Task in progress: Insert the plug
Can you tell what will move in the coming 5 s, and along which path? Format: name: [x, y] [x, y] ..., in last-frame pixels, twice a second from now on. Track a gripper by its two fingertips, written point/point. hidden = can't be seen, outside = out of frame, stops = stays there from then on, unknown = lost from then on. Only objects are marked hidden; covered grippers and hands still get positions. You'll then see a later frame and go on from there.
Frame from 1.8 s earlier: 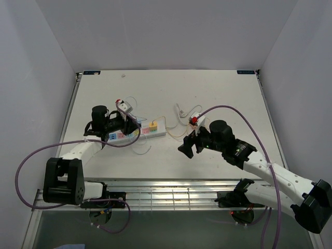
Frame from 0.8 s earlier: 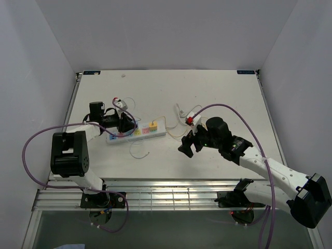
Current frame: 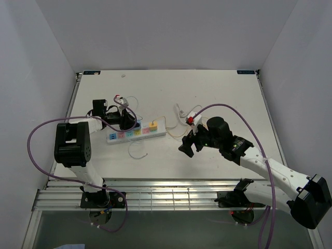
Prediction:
robot's left gripper: [138, 121]/[140, 125] [138, 123]/[140, 126] [139, 123]/[140, 126] [138, 124]/[139, 128] [137, 125]/[139, 128] [137, 127]/[138, 130] [137, 127]/[139, 130] [134, 126]/[139, 130] [131, 121]/[139, 129] [105, 100]/[119, 97] [94, 142]/[105, 128]
robot's right gripper: [178, 148]/[188, 135] [178, 149]/[187, 136] [178, 149]/[186, 135] [175, 146]/[184, 133] [165, 136]/[175, 125] [153, 123]/[160, 112] [142, 123]/[145, 115] [142, 124]/[145, 116] [143, 123]/[146, 115] [136, 121]/[145, 110] [130, 125]/[142, 116]

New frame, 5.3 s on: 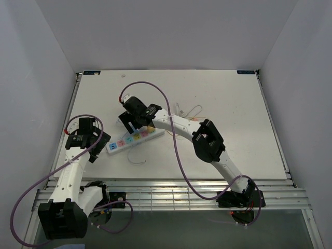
blue charger plug: [134, 130] [134, 131] [138, 134] [142, 140] [135, 141] [132, 137] [136, 134] [136, 132] [137, 130] hidden hidden
robot's left gripper: [96, 156]/[107, 141] [99, 156]/[109, 140] [110, 148]/[120, 135] [124, 136]/[130, 130] [128, 133]/[131, 131] [126, 129]/[131, 127] [131, 127]/[131, 127] [132, 128]/[132, 128] [132, 128]/[132, 128] [130, 126]/[130, 126] [130, 125]/[130, 125]
robot's right gripper: [130, 129]/[142, 120] [128, 131]/[134, 127] [132, 135]/[138, 128] [137, 142]/[140, 133] [128, 146]/[131, 136] [126, 139]/[130, 129] [131, 136]/[136, 127] [129, 137]/[136, 126] [130, 136]/[139, 125] [127, 132]/[136, 124] [125, 131]/[133, 124]

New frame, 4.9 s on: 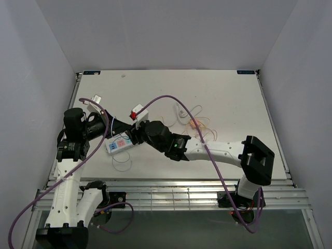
blue charger plug: hidden hidden hidden [206, 135] hidden hidden [219, 135] [188, 133] hidden hidden hidden
robot's left gripper: [130, 126]/[130, 126] [127, 127]/[132, 124] [124, 137]/[135, 129] [121, 139]/[132, 129] [115, 146]/[126, 134] [116, 141]/[127, 129] [113, 143]/[125, 131] [107, 148]/[118, 135] [104, 154]/[113, 140] [105, 154]/[114, 139] [106, 152]/[115, 138]
robot's right gripper: [126, 131]/[133, 124] [127, 131]/[135, 124] [170, 116]/[179, 112] [204, 127]/[212, 127] [209, 136]/[218, 136] [293, 64]/[306, 69] [227, 125]/[235, 128] [184, 127]/[190, 125] [152, 124]/[159, 120] [134, 131]/[140, 125] [129, 135]/[135, 128]

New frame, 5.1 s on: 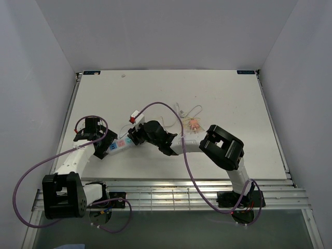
white power strip: [135, 137] [135, 137] [135, 137] [135, 137] [136, 137] [136, 137] [136, 138] [145, 150] stops
robot's left gripper: [106, 153]/[115, 139] [106, 153]/[115, 139] [106, 153]/[115, 139] [107, 153]/[116, 139] [108, 153]/[116, 139] [108, 153]/[117, 139] [109, 153]/[118, 139] [110, 151]/[118, 138] [114, 148]/[122, 135] [127, 138]/[134, 129] [144, 144]/[147, 142]
robot's right gripper: [128, 135]/[133, 129] [127, 134]/[133, 127] [128, 132]/[133, 126] [128, 132]/[134, 126] [130, 132]/[136, 127] [130, 132]/[136, 127] [129, 131]/[136, 127] [134, 143]/[140, 138] [136, 144]/[142, 138] [139, 145]/[144, 138] [143, 145]/[148, 139]

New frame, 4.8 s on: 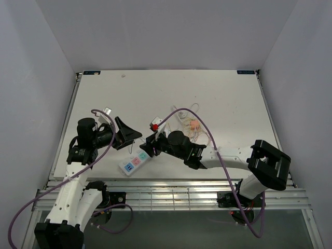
blue charger plug: hidden hidden hidden [155, 136] [156, 134] [156, 134] [157, 135] [159, 134] [164, 133] [165, 128] [161, 126]
robot's left gripper: [134, 140]/[141, 134] [146, 139]/[146, 139] [152, 136]/[152, 136] [155, 137]/[155, 137] [156, 137]/[156, 137] [157, 138]/[157, 138] [157, 138]/[157, 138] [155, 138]/[157, 139] [147, 144]/[157, 146] [138, 156]/[151, 154] [147, 149]/[158, 147]
robot's right gripper: [140, 145]/[145, 139] [148, 143]/[154, 137] [150, 143]/[156, 136] [151, 141]/[158, 134] [150, 143]/[158, 134] [148, 144]/[155, 135] [148, 143]/[155, 134] [151, 142]/[158, 134] [161, 137]/[169, 131] [158, 129]/[167, 126] [152, 130]/[160, 128]

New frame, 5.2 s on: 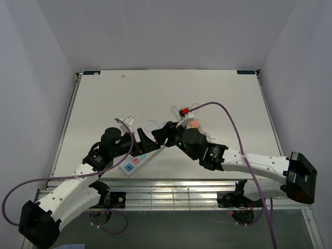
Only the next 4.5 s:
blue charger plug: [161, 128] [158, 131] [160, 133] [159, 137] [155, 141] [152, 144] [149, 142] hidden hidden hidden
robot's left gripper: [150, 149]/[160, 146] [152, 148]/[161, 144] [150, 150]/[160, 145] [123, 166]/[136, 154] [119, 173]/[126, 167] [123, 169]/[126, 166] stops
robot's right gripper: [153, 131]/[160, 130] [153, 131]/[160, 130] [154, 132]/[162, 130] [153, 139]/[160, 134] [146, 145]/[153, 139] [143, 147]/[149, 141] [144, 142]/[150, 136] stops

